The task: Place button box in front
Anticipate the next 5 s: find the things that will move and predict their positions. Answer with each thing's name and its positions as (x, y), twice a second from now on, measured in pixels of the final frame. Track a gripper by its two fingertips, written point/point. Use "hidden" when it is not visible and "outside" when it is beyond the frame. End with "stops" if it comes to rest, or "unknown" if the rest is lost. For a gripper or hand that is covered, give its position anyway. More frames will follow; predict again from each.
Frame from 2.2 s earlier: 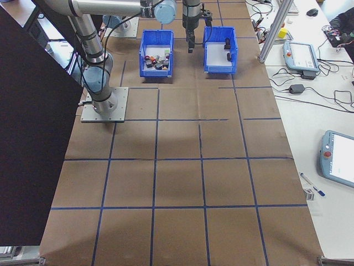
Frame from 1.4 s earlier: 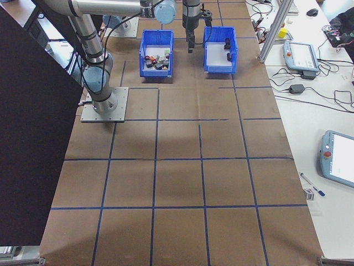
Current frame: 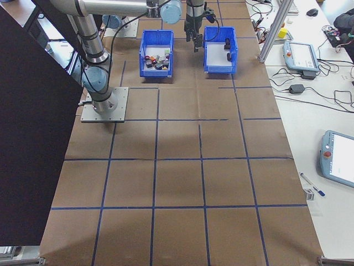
blue bin with colored buttons: (157, 54) (157, 54) (157, 54) (157, 54) (157, 54) (157, 54) (157, 54) (163, 49) (171, 43) (187, 36) (202, 32)
blue bin with two black parts: (220, 50) (220, 50) (220, 50) (220, 50) (221, 50) (222, 50) (224, 49) (232, 60) (237, 72) (220, 85) (205, 95)
robot's left gripper: outside/(184, 0) (160, 3)/(168, 8) (142, 15)/(153, 19) (137, 28)/(149, 30) (137, 38)/(149, 39) (138, 44)/(149, 45) (145, 49)/(145, 49) (148, 48)/(148, 48) (160, 37)/(160, 37) (175, 28)/(175, 28) (189, 30)/(189, 30)
robot's right gripper: (189, 42)/(197, 52) (199, 36)/(212, 43) (201, 30)/(216, 33) (199, 32)/(213, 33) (197, 40)/(209, 40) (203, 44)/(204, 44) (208, 42)/(209, 41) (219, 46)/(220, 46) (221, 64)/(222, 64) (207, 78)/(208, 78) (187, 84)/(187, 84)

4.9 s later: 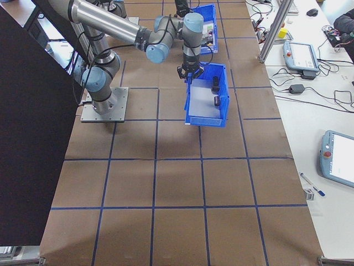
blue bin with colored buttons: (200, 30) (210, 39) (213, 44) (214, 49) (215, 53) stops
blue bin with two black parts: (206, 95) (198, 95) (195, 95) (192, 94) (189, 94) (180, 92) (173, 86) (171, 77) (168, 67) (171, 60) (171, 59)
robot's left gripper: (187, 29)/(187, 29) (197, 37)/(197, 37) (202, 44)/(202, 44) (199, 46)/(206, 45) (197, 44)/(209, 43) (193, 32)/(205, 34) (188, 5)/(195, 11) outside outside outside outside
robot's right gripper: (189, 83)/(190, 83) (180, 84)/(181, 84) (177, 85)/(178, 85) (177, 84)/(178, 84) (172, 82)/(173, 82) (162, 81)/(163, 81) (158, 76)/(159, 76) (154, 65)/(155, 65) (152, 58)/(153, 58) (156, 51)/(157, 51) (157, 51)/(160, 51)

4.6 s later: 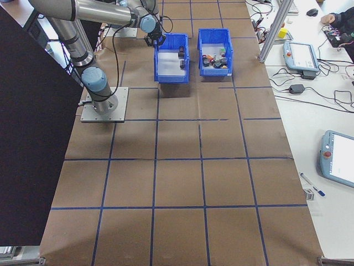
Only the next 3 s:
robot's right gripper: (157, 51)/(158, 51) (153, 50)/(163, 50) (151, 49)/(165, 48) (152, 43)/(166, 42) (166, 42)/(180, 42) (180, 44)/(192, 50) (188, 42)/(193, 51)

